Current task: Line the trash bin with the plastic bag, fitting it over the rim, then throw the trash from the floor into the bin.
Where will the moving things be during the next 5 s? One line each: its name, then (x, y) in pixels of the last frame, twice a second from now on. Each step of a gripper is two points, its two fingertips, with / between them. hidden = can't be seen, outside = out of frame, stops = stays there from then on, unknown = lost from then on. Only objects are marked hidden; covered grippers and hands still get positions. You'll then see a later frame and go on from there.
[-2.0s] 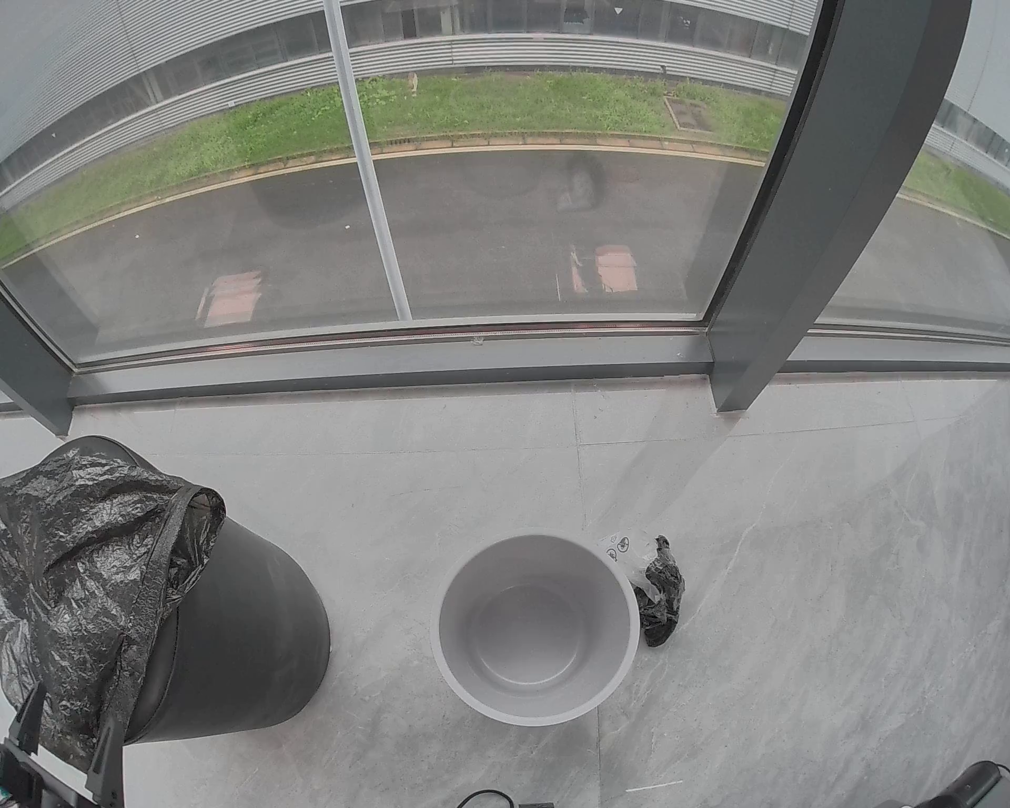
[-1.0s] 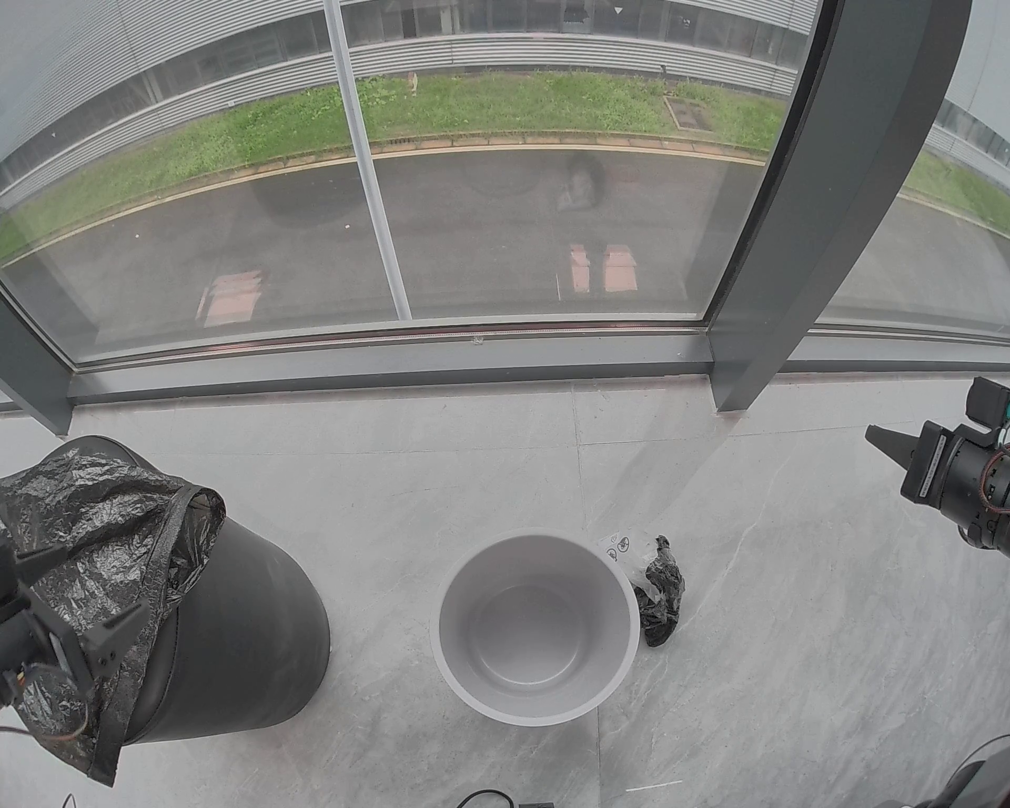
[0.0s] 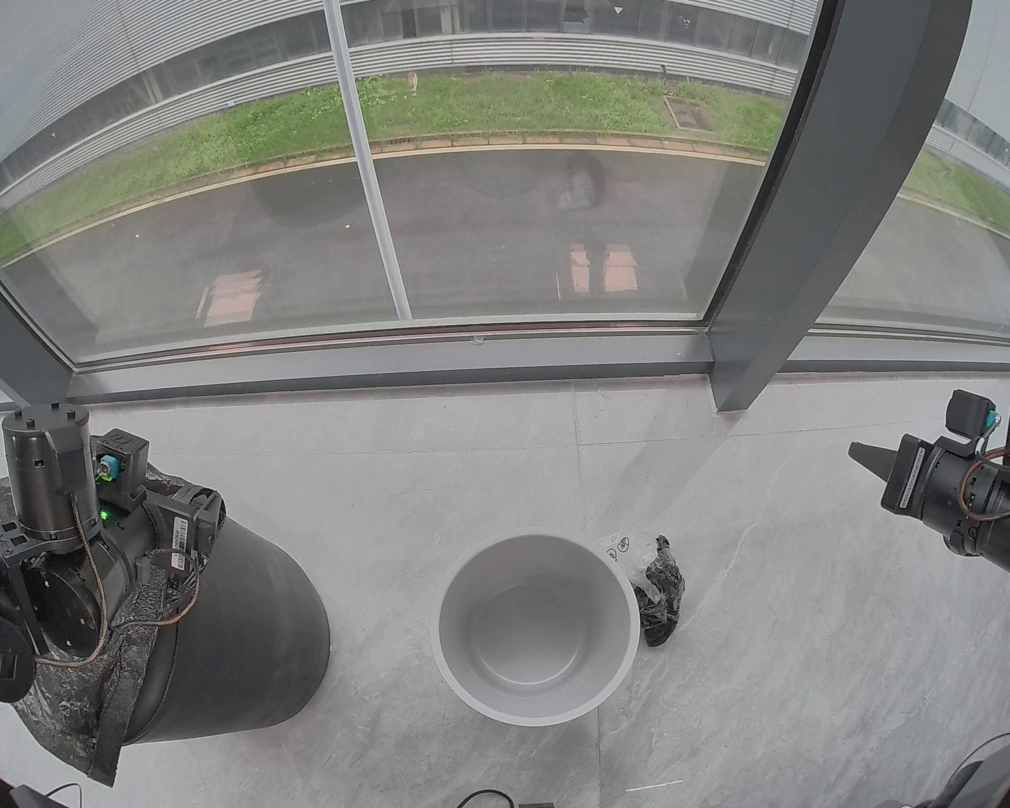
black plastic bag: (88, 587) (88, 587) (88, 593) (94, 588) (157, 528) (256, 435) (360, 347) (367, 331) (358, 331) (354, 334) (339, 331)
robot's left gripper: (126, 464)/(218, 499) (118, 479)/(209, 517) (145, 489)/(179, 503) (160, 465)/(164, 466) (157, 323)/(161, 321) (258, 213)/(263, 209) (336, 187)/(340, 182) (326, 186)/(330, 182) (318, 185)/(322, 180) (311, 186)/(315, 181) (293, 185)/(297, 179)
robot's right gripper: (854, 447)/(856, 448) (848, 454)/(850, 455) (847, 456)/(849, 456) (860, 440)/(863, 441) (870, 368)/(872, 369) (756, 346)/(758, 347) (600, 418)/(604, 418) (508, 491)/(613, 466) (474, 528)/(579, 498) (424, 514)/(525, 486) (393, 500)/(487, 471)

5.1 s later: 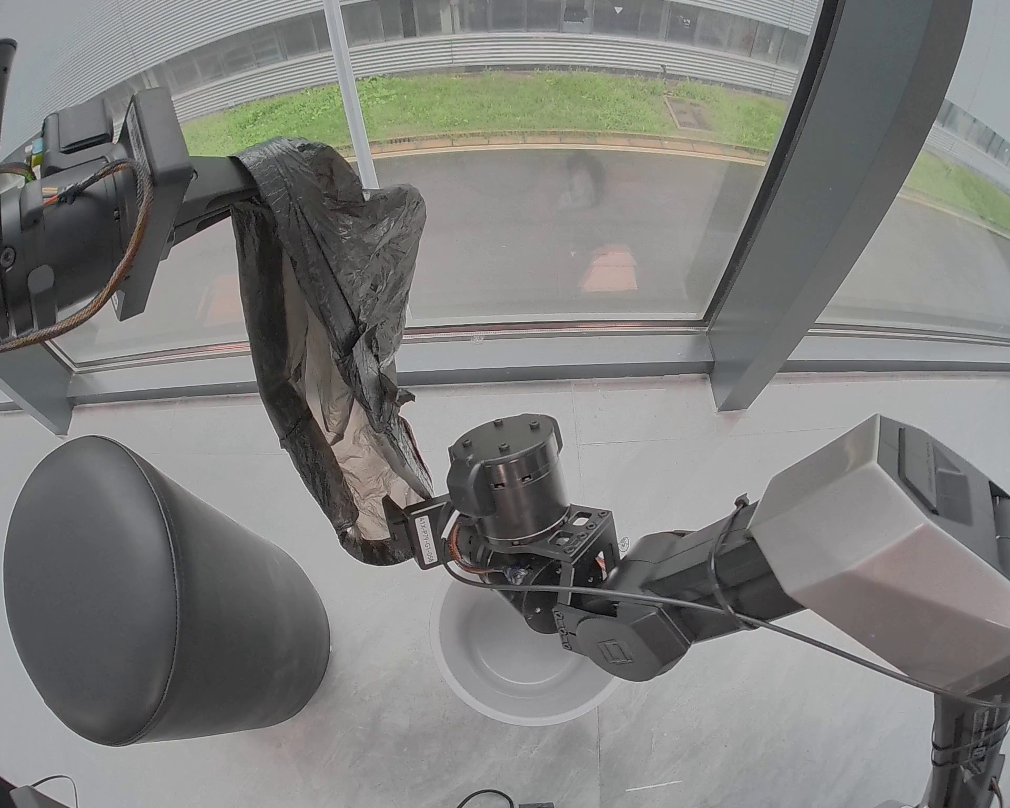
black plastic bag: (336, 330) (322, 324) (347, 344) (405, 480) (450, 591) (460, 652) (473, 690) (513, 669) (548, 643) (581, 631) (589, 618)
robot's left gripper: (289, 182)/(292, 176) (283, 178)/(286, 173) (282, 192)/(286, 186) (287, 324)/(291, 320) (296, 441)/(299, 437) (302, 530)/(305, 527) (316, 571)/(319, 569) (376, 553)/(379, 551) (446, 513)/(449, 510) (489, 514)/(493, 511) (492, 520)/(496, 517)
robot's right gripper: (391, 499)/(484, 470) (416, 510)/(435, 503) (443, 548)/(446, 547) (495, 630)/(498, 627) (583, 748)/(585, 744) (594, 807)/(595, 804) outside (628, 774)/(630, 770) (641, 716)/(642, 713) (670, 686)/(671, 683) (678, 679)/(679, 676)

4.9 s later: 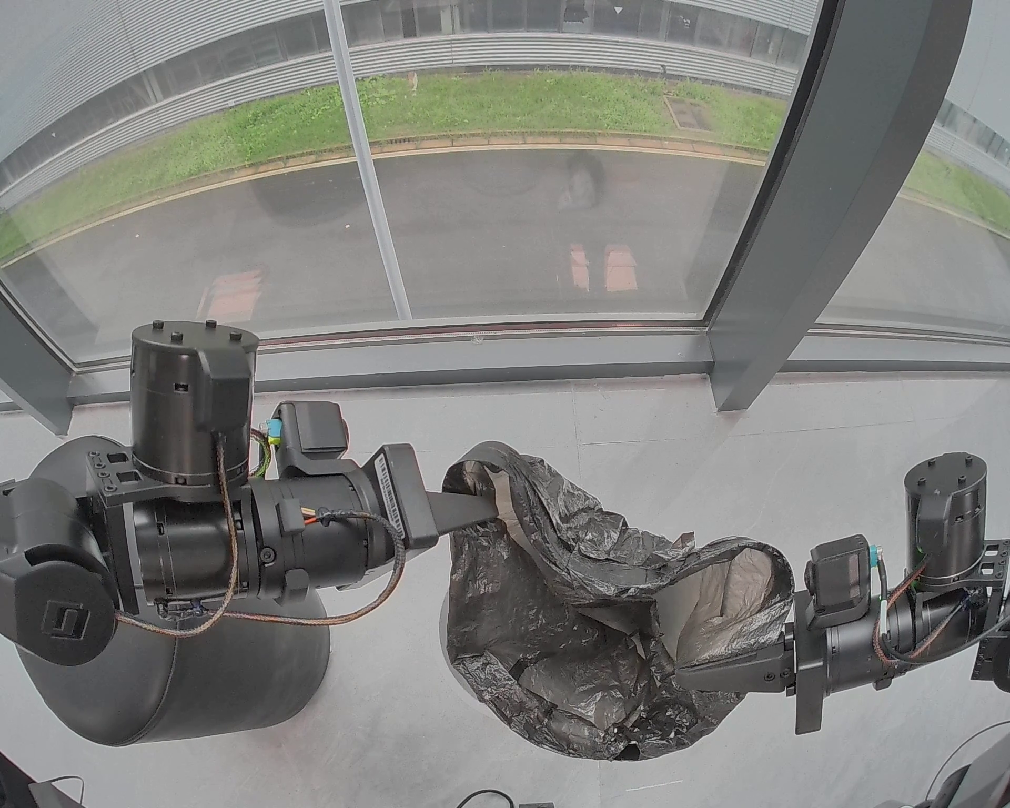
black plastic bag: (597, 619) (557, 615) (522, 601) (517, 607) (527, 619) (533, 628) (539, 635) (544, 642) (541, 641) (537, 639) (533, 637)
robot's left gripper: (493, 516)/(497, 513) (465, 536)/(468, 534) (440, 535)/(443, 533) (438, 549)/(441, 546) (437, 575)/(440, 573) (436, 607)/(439, 605) (429, 638)/(433, 636) stops
robot's right gripper: (682, 676)/(683, 673) (627, 656)/(628, 654) (559, 636)/(561, 634) (542, 643)/(544, 641) (566, 673)/(567, 671) (607, 713)/(608, 711) (618, 715)/(619, 714) (637, 679)/(639, 677) (651, 671)/(653, 670) (642, 672)/(679, 644) (636, 651)/(690, 609)

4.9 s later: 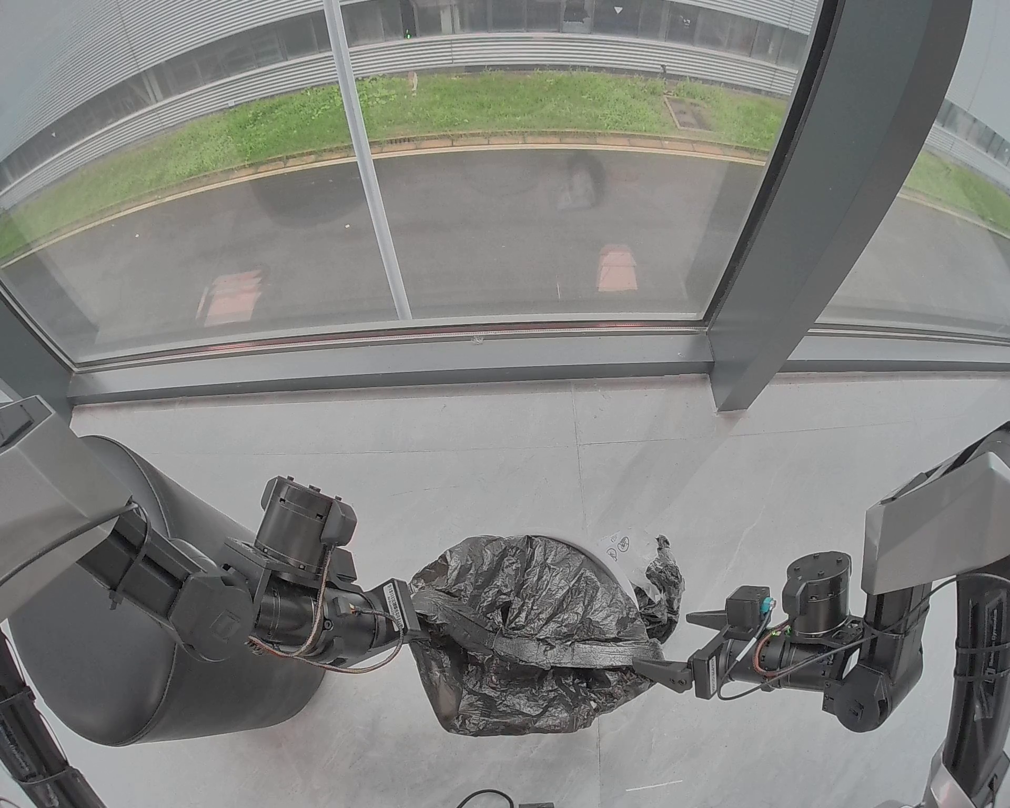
black plastic bag: (533, 638) (532, 635) (532, 634) (532, 634) (532, 633) (529, 628) (527, 623) (528, 619) (531, 617) stops
robot's left gripper: (426, 638)/(429, 637) (426, 635)/(429, 633) (428, 628)/(432, 626) (428, 627)/(432, 626) (429, 626)/(432, 625) (427, 625)/(430, 624) (426, 619)/(429, 618) (416, 601)/(419, 599) (420, 605)/(422, 604) (429, 596)/(432, 595) (428, 601)/(431, 600)
robot's right gripper: (638, 663)/(689, 622) (572, 641)/(634, 588) (505, 649)/(567, 587) (508, 657)/(568, 595) (511, 661)/(571, 601) (519, 610)/(587, 556) (543, 575)/(617, 523) (552, 555)/(628, 508) (566, 540)/(640, 499) (565, 526)/(638, 492) (577, 520)/(649, 490)

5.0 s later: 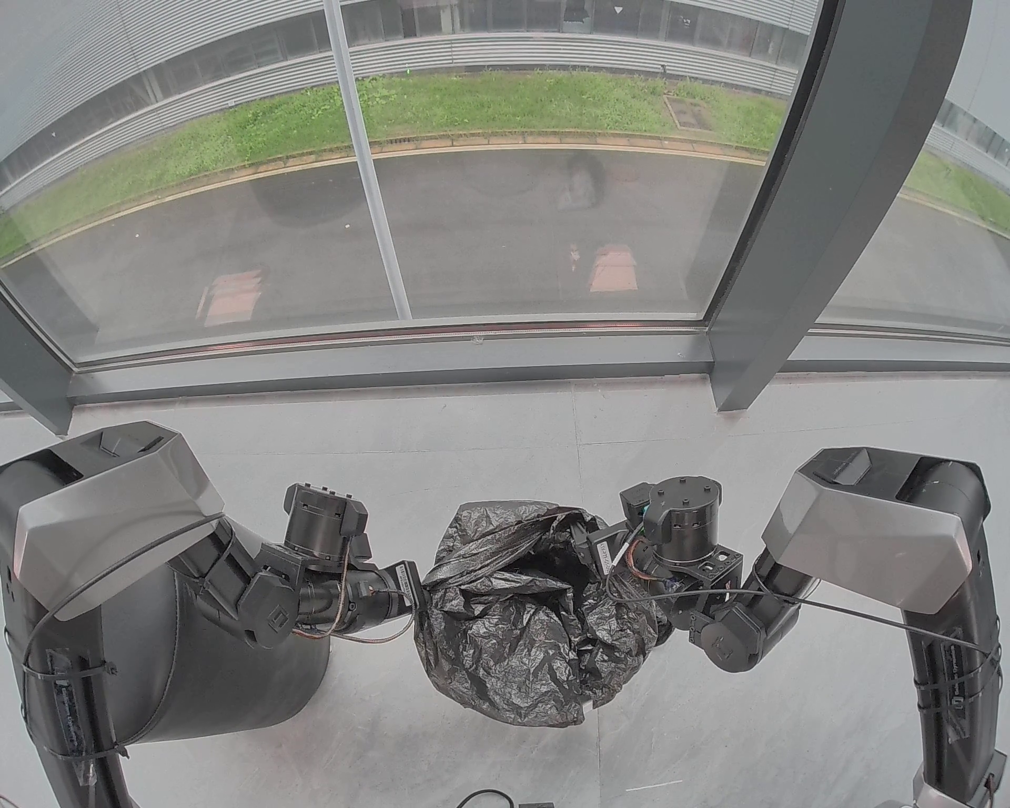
black plastic bag: (535, 614) (532, 619) (527, 631) (521, 644) (520, 653) stops
light gray trash bin: (537, 630) (532, 634) (527, 644) (521, 653) stops
robot's left gripper: (428, 601)/(431, 600) (433, 593)/(436, 592) (436, 595)/(439, 594) (437, 602)/(439, 601) (437, 604)/(439, 603) (417, 605)/(460, 589) (401, 599)/(466, 575) (373, 572)/(444, 546) (230, 511)/(298, 489) (197, 512)/(260, 487) (201, 517)/(264, 492)
robot's right gripper: (577, 520)/(649, 490) (574, 525)/(644, 496) (571, 536)/(639, 508) (578, 544)/(645, 517) (579, 553)/(644, 529) (583, 555)/(649, 537) (580, 568)/(645, 548) (572, 572)/(641, 548) (500, 658)/(577, 611) (457, 654)/(535, 610) (470, 643)/(543, 606)

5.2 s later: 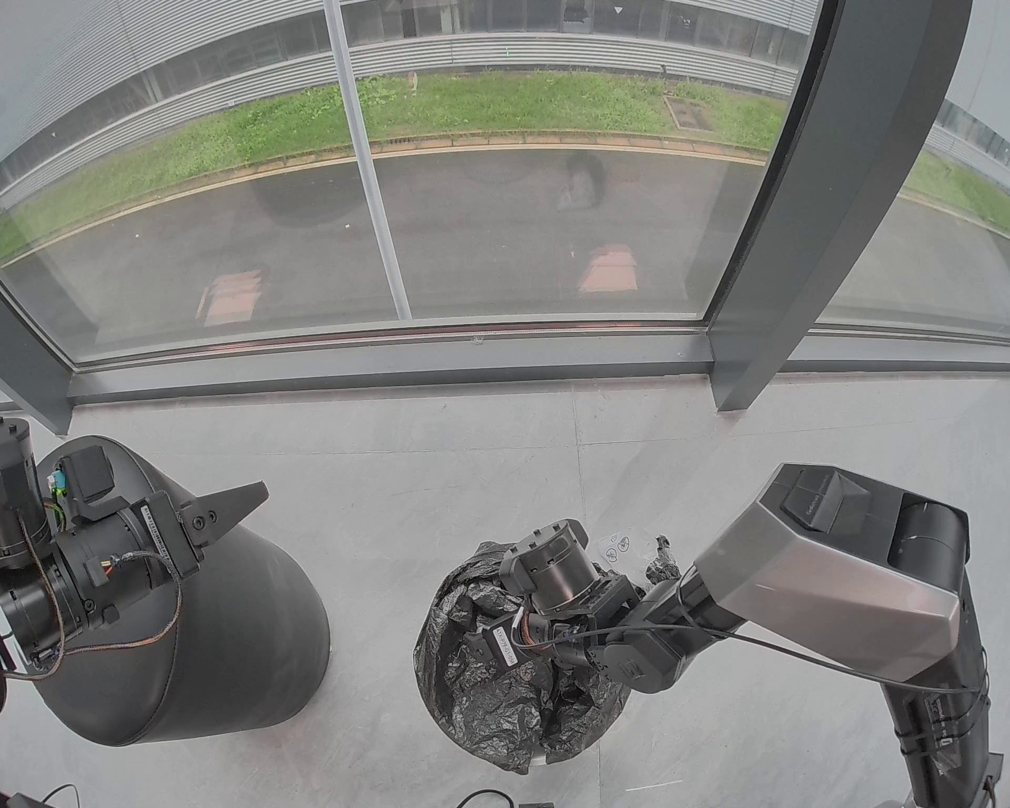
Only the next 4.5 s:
robot's left gripper: (202, 518)/(266, 494) (207, 523)/(272, 499) (210, 526)/(275, 502) (210, 525)/(275, 502) (208, 523)/(272, 498) (207, 522)/(271, 497) (208, 524)/(272, 500) (210, 529)/(275, 505) (213, 533)/(279, 510) (216, 537)/(282, 514)
robot's right gripper: (472, 635)/(542, 599) (472, 634)/(539, 599) (475, 635)/(540, 602) (477, 635)/(546, 602) (477, 631)/(560, 595) (428, 597)/(513, 565) (418, 610)/(499, 578) (413, 593)/(490, 565) (418, 577)/(495, 549) (420, 567)/(496, 539)

